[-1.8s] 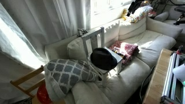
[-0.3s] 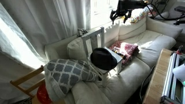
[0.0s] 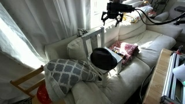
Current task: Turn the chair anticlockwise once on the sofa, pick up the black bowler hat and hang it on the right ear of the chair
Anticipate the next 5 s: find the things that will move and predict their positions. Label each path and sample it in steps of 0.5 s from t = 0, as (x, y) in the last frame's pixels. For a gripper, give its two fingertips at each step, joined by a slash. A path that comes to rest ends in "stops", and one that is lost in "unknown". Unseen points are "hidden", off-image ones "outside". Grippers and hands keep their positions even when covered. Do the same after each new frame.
gripper: (115, 26)/(105, 26) (114, 27)/(103, 26) (105, 33)/(95, 30) (97, 35)/(88, 31) (93, 38)/(84, 34) (91, 39)/(84, 35) (90, 40)/(87, 39) (91, 41)/(89, 40) (91, 41)/(87, 39) (91, 40)/(84, 38) (92, 41)/(84, 39)

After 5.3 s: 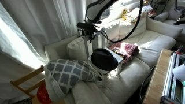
small white wooden chair: (102, 58) (102, 57) (102, 57) (102, 56) (103, 54) (103, 54) (102, 54) (102, 53) (102, 51) (102, 48) (100, 49)
black bowler hat: (104, 60) (104, 59) (105, 58) (106, 56) (107, 54) (107, 54) (107, 54) (107, 52) (107, 49) (107, 45) (107, 45)
gripper: (91, 42)/(86, 41) (89, 42)/(87, 41) (90, 42)/(87, 41) (92, 39)/(90, 39) (94, 37)/(91, 37) (94, 37)/(92, 37) (95, 37)/(92, 38) (94, 37)/(91, 37) (95, 32)/(92, 33) (95, 29)/(93, 30) (96, 32)/(94, 33)

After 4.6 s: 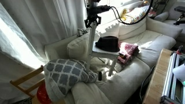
small white wooden chair: (102, 48) (100, 50) (100, 52) (101, 53) (101, 55) (100, 56) stops
gripper: (96, 29)/(93, 30) (96, 33)/(94, 34) (97, 34)/(95, 36) (99, 36)/(97, 38) (99, 40)/(97, 41) (97, 40)/(93, 44) (96, 40)/(90, 45) (91, 30)/(84, 35) (91, 19)/(84, 23) (100, 15)/(93, 19) (101, 15)/(93, 19)

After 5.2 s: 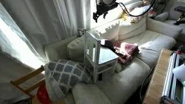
black bowler hat: (105, 47) (105, 47) (105, 47) (105, 47) (105, 47) (105, 47) (105, 47) (105, 47) (105, 46) (104, 44) (98, 37)
gripper: (104, 18)/(97, 22) (106, 28)/(102, 32) (106, 31)/(103, 34) (108, 33)/(105, 36) (107, 35)/(106, 38) (107, 35)/(106, 38) (106, 37)/(106, 40) (106, 41)/(106, 42) (106, 42)/(106, 42) (104, 37)/(104, 38) (99, 27)/(99, 27)

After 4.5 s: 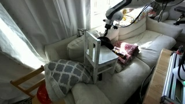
black bowler hat: (104, 44) (99, 38) (93, 31) (91, 30) (92, 33) (91, 34) (89, 34) (89, 35) (89, 36) (89, 37) (88, 38)
gripper: (104, 38)/(104, 38) (100, 28)/(100, 28) (95, 22)/(95, 22) (97, 24)/(97, 24) (97, 28)/(97, 28) (96, 29)/(96, 29) (95, 30)/(97, 30) (95, 30)/(100, 30) (95, 32)/(101, 32) (96, 33)/(102, 33) (97, 33)/(101, 34)

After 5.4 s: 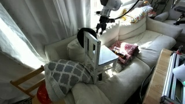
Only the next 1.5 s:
gripper: (97, 33)/(101, 35) (99, 27)/(102, 28) (107, 18)/(109, 18) (119, 9)/(122, 8)

